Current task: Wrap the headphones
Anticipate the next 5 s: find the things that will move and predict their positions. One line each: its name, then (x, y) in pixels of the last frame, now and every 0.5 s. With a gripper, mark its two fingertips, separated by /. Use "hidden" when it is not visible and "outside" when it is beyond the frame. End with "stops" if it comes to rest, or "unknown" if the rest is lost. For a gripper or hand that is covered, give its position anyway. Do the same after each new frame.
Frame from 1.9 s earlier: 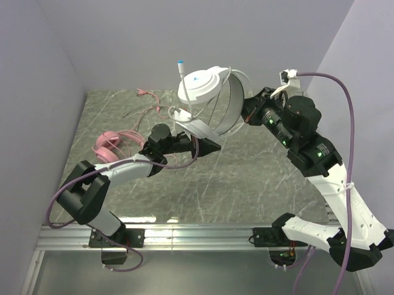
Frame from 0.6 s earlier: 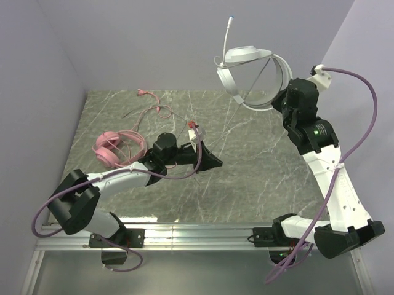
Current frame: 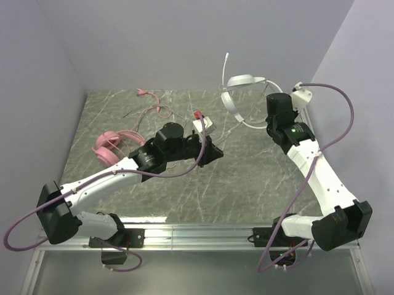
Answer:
white headphones with cable: (249, 100) (241, 113) (238, 112) (242, 95) (247, 85) (247, 83) (247, 81) (248, 80) (248, 78) (252, 75) (279, 48)
left gripper: (223, 153)/(222, 155) (207, 150)/(207, 152) (193, 150)/(197, 154) (180, 126)/(199, 140) (205, 114)/(220, 131) (200, 131)/(215, 147) (205, 142)/(220, 156) (225, 138)/(241, 150) (243, 126)/(259, 136) (248, 128)/(251, 131) (188, 123)/(188, 126)
right gripper: (270, 117)/(267, 122) (262, 127)/(260, 133) (262, 126)/(259, 132) (273, 109)/(268, 118) (280, 100)/(274, 111) (280, 99)/(274, 110) (280, 98)/(273, 110) (280, 97)/(273, 109) (280, 97)/(273, 109) (282, 95)/(276, 106) (305, 78)/(298, 88)

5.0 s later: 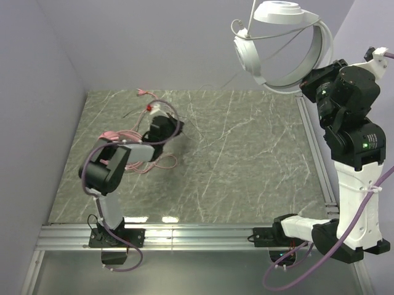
white headphones with cable: (281, 46) (285, 50) (274, 58) (269, 66) (265, 69) (261, 69) (259, 70) (255, 73) (253, 84) (254, 92) (255, 95)
left gripper: (183, 123)/(183, 125) (152, 124)/(156, 127) (149, 108)/(166, 114) (162, 102)/(179, 107) (192, 97)/(207, 109) (228, 98)/(240, 117) (257, 97)/(265, 117) (268, 109)/(272, 118) (256, 121)/(257, 124) (245, 124)/(246, 126) (237, 124)/(238, 126)
right gripper: (307, 77)/(300, 87) (308, 80)/(302, 89) (299, 85)/(293, 94) (296, 91)/(290, 101) (293, 92)/(287, 102) (289, 92)/(283, 101) (285, 93)/(280, 102) (282, 95)/(277, 104) (283, 102)/(277, 112) (285, 108)/(280, 118) (287, 110)/(282, 120)

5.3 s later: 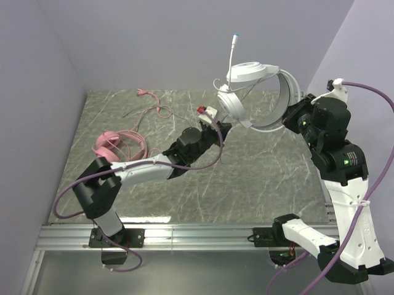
white headphones with cable: (257, 95) (255, 100) (252, 101) (256, 94) (261, 87) (262, 89) (254, 101) (243, 115) (229, 131) (221, 137) (218, 138)
left gripper: (231, 124)/(231, 126) (225, 142)/(226, 145) (230, 163)/(230, 165) (239, 179)/(239, 182) (246, 190)/(246, 193) (242, 190)/(242, 192) (225, 178)/(225, 180) (205, 159)/(205, 161) (188, 130)/(190, 131) (189, 117)/(191, 117) (189, 108)/(191, 108)
right gripper: (288, 110)/(283, 120) (284, 114)/(278, 124) (280, 115)/(274, 124) (282, 112)/(276, 121) (286, 107)/(280, 115) (284, 108)/(279, 115) (271, 117)/(267, 123) (255, 127)/(252, 133) (242, 140)/(240, 146) (240, 146)/(238, 152) (241, 146)/(240, 152)

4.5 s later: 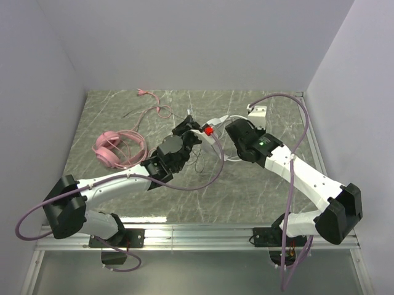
white headphones with cable: (220, 138) (218, 138) (215, 139) (213, 143) (212, 148) (211, 153) (209, 157) (209, 157) (209, 149) (208, 137) (206, 126)
left gripper: (189, 116)/(191, 116) (189, 107)/(191, 108) (188, 99)/(190, 99) (185, 88)/(187, 89) (190, 81)/(192, 82) (197, 87)/(198, 88) (204, 97)/(204, 99) (211, 107)/(211, 109) (212, 119)/(212, 121) (215, 123)/(215, 125) (223, 128)/(223, 131)
right gripper: (239, 146)/(238, 152) (241, 146)/(240, 152) (242, 146)/(241, 152) (242, 149)/(242, 155) (241, 151)/(240, 157) (239, 153)/(239, 159) (238, 154)/(238, 161) (239, 151)/(239, 159) (241, 141)/(241, 150) (242, 128)/(243, 138) (241, 115)/(243, 126)

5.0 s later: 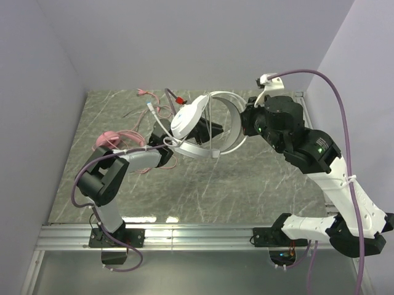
white headphones with cable: (206, 125) (209, 110) (213, 97) (221, 86) (230, 85) (237, 89) (243, 94) (239, 111) (235, 126) (225, 133) (216, 141)
left gripper: (223, 128)/(223, 131) (222, 133)/(222, 136) (225, 144)/(225, 147) (228, 167)/(227, 169) (226, 177)/(226, 179) (223, 181)/(223, 184) (219, 183)/(219, 186) (206, 166)/(206, 168) (196, 148)/(197, 150) (197, 129)/(198, 131) (198, 110)/(199, 112)
right gripper: (241, 115)/(243, 126) (247, 103)/(247, 115) (252, 94)/(251, 107) (261, 90)/(258, 103) (265, 93)/(262, 105) (267, 99)/(264, 107) (267, 105)/(265, 111) (260, 121)/(258, 127) (253, 134)/(252, 139) (248, 139)/(247, 144) (243, 144)/(243, 150)

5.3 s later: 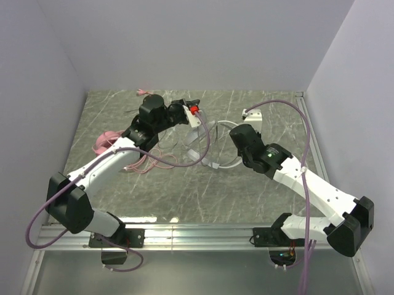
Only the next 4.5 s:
white headphones with cable: (211, 144) (211, 145) (210, 151) (208, 151) (209, 142) (210, 131) (213, 118) (214, 108) (218, 88) (228, 75)
left gripper: (199, 100)/(199, 102) (205, 103)/(204, 105) (210, 107)/(209, 109) (212, 113)/(211, 115) (215, 124)/(215, 126) (222, 139)/(222, 141) (223, 152)/(222, 155) (223, 168)/(223, 170) (226, 175)/(226, 177) (225, 181)/(224, 183)
right gripper: (240, 146)/(240, 152) (242, 145)/(241, 153) (241, 146)/(241, 155) (240, 143)/(241, 152) (242, 132)/(243, 142) (246, 122)/(247, 132) (249, 111)/(249, 122) (250, 104)/(249, 116) (256, 91)/(253, 103) (261, 82)/(258, 93)

